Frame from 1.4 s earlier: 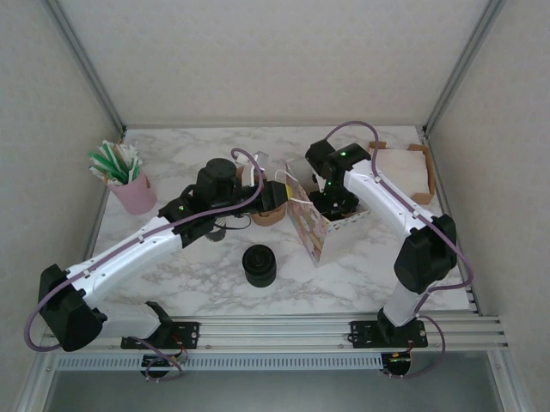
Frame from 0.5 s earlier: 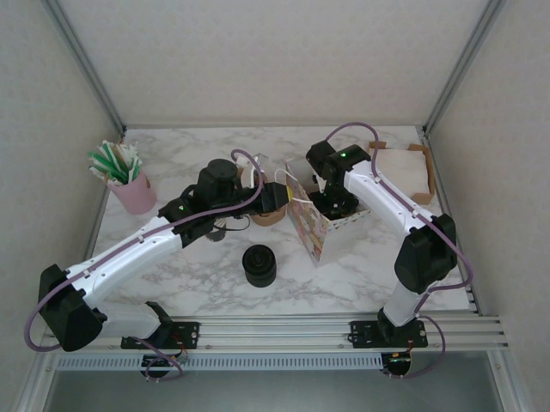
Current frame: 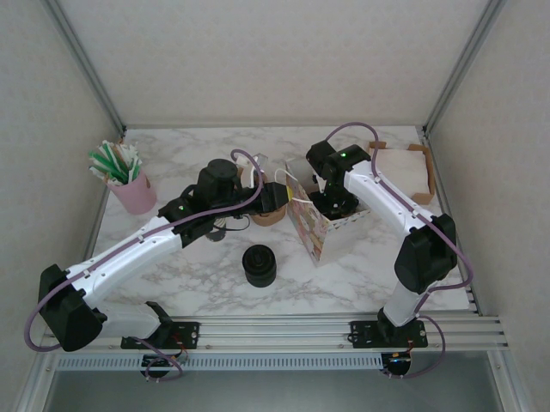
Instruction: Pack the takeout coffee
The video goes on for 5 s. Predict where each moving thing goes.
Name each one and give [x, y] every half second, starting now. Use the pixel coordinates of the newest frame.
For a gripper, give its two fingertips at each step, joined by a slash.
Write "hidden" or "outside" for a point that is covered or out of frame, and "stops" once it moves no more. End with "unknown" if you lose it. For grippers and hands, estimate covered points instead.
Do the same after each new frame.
robot's right gripper: [319, 219]/[339, 215] [319, 219]/[339, 215] [319, 219]/[338, 215] [318, 218]/[337, 214] [317, 218]/[337, 214] [317, 218]/[338, 214] [316, 219]/[341, 214] [316, 220]/[344, 214] [316, 219]/[345, 213] [317, 215]/[347, 209] [319, 210]/[349, 205]

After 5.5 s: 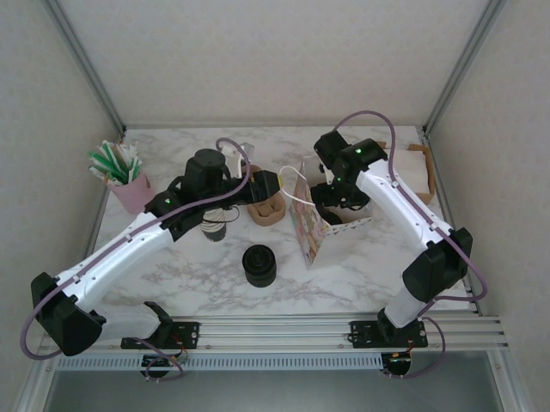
robot's left gripper: [269, 183]/[281, 180] [260, 150]/[273, 148] [276, 153]/[289, 150] [281, 144]/[293, 143] [279, 142]/[293, 140] [269, 135]/[288, 133] [240, 143]/[267, 141] [197, 181]/[221, 177] [186, 206]/[210, 199] [190, 173]/[222, 164] [124, 155]/[155, 138]
robot's right gripper: [320, 210]/[349, 204] [321, 209]/[348, 203] [322, 203]/[348, 197] [326, 194]/[352, 189] [330, 189]/[357, 184] [341, 187]/[370, 184] [353, 197]/[390, 194] [361, 222]/[395, 221] [362, 227]/[390, 233] [332, 193]/[363, 197] [292, 164]/[321, 162]

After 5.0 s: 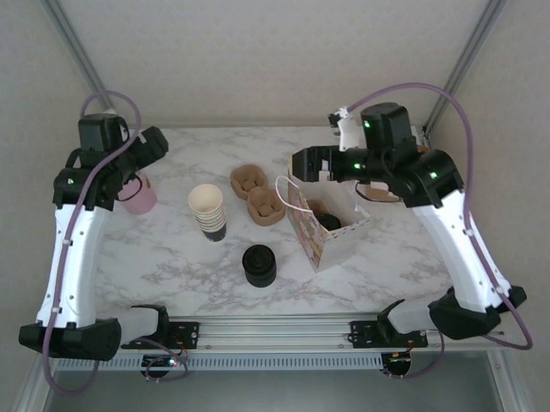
green wrapped straw: hidden hidden hidden [115, 167] [115, 167] [115, 166] [115, 165] [110, 159] [101, 149] [106, 128] [117, 108]
robot's left gripper: [125, 155]/[156, 138] [88, 159]/[106, 144] [82, 142]/[91, 135] [101, 140]/[107, 135] [101, 142]/[106, 139] [103, 143]/[106, 141] [102, 143]/[103, 143] [97, 136]/[97, 136] [83, 121]/[83, 121] [66, 101]/[66, 101] [93, 82]/[93, 82]
robot's right gripper: [293, 164]/[321, 162] [274, 156]/[298, 152] [274, 147]/[292, 146] [266, 143]/[283, 144] [267, 144]/[283, 144] [267, 144]/[283, 144] [267, 142]/[283, 143] [266, 144]/[285, 144] [266, 143]/[285, 144] [266, 143]/[285, 144] [273, 142]/[294, 141]

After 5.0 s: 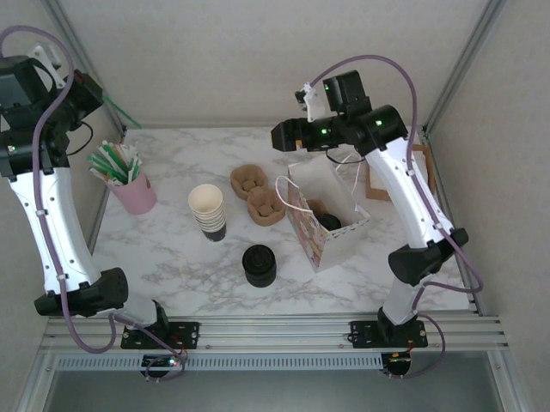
green wrapped straw: [117, 108] [176, 95] [235, 89] [291, 118] [307, 148] [307, 167] [312, 188] [311, 195] [315, 199] [334, 210] [336, 214]
robot's left gripper: [94, 82]/[94, 82] [158, 68]/[158, 68] [215, 66]/[216, 66] [281, 89]/[281, 89] [290, 123]/[290, 123] [304, 140]/[304, 140] [317, 158]/[318, 158] [319, 168]/[319, 168] [315, 167]/[320, 168] [312, 159]/[330, 163] [292, 152]/[326, 160]
robot's right gripper: [273, 142]/[294, 141] [298, 148]/[325, 146] [337, 182]/[369, 180] [363, 197]/[400, 197] [365, 207]/[401, 210] [364, 209]/[400, 212] [363, 210]/[399, 213] [361, 210]/[397, 213] [360, 210]/[395, 213] [356, 210]/[391, 213] [357, 214]/[392, 223]

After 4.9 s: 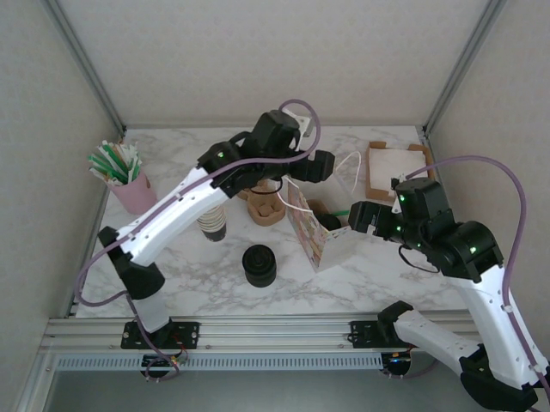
cardboard napkin tray: [400, 173] [400, 173] [400, 173] [400, 173] [400, 173] [399, 173] [396, 179] [385, 199] stops
white paper napkin: [399, 173] [399, 173] [399, 173] [399, 173] [399, 173] [398, 173] [395, 179] [385, 199] stops
robot's left gripper: [295, 153]/[328, 161] [265, 140]/[296, 143] [249, 124]/[276, 119] [250, 132]/[275, 125] [254, 137]/[279, 131] [256, 142]/[280, 135] [255, 143]/[280, 136] [259, 146]/[283, 140] [270, 134]/[294, 129] [291, 146]/[313, 142] [292, 152]/[313, 148]
robot's right gripper: [356, 213]/[391, 221] [374, 192]/[411, 204] [397, 146]/[431, 165] [390, 154]/[410, 165] [383, 177]/[388, 179] [376, 185]/[381, 187] [367, 200]/[373, 202] [363, 219]/[369, 221] [367, 203]/[380, 207] [377, 193]/[394, 199] [373, 201]/[389, 206]

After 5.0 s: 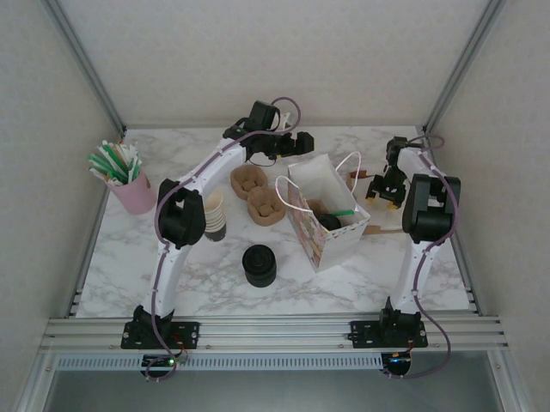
white paper napkin: [386, 202] [386, 202] [386, 202] [387, 200] [389, 197] [391, 194] [393, 191] [397, 179] [401, 166] [397, 155] [365, 155]
robot's left gripper: [292, 152]/[313, 148] [291, 152]/[313, 148] [291, 154]/[313, 150] [291, 155]/[313, 151] [291, 154]/[313, 150] [290, 154]/[312, 150] [287, 141]/[309, 138] [278, 129]/[302, 126] [278, 123]/[304, 123] [296, 137]/[322, 142] [290, 145]/[315, 150]
robot's right gripper: [373, 201]/[389, 207] [374, 201]/[387, 205] [377, 200]/[386, 203] [378, 200]/[386, 202] [380, 197]/[387, 199] [386, 194]/[386, 194] [393, 181]/[393, 181] [404, 167]/[404, 167] [414, 162]/[415, 162] [405, 158]/[405, 158] [370, 155]/[370, 156]

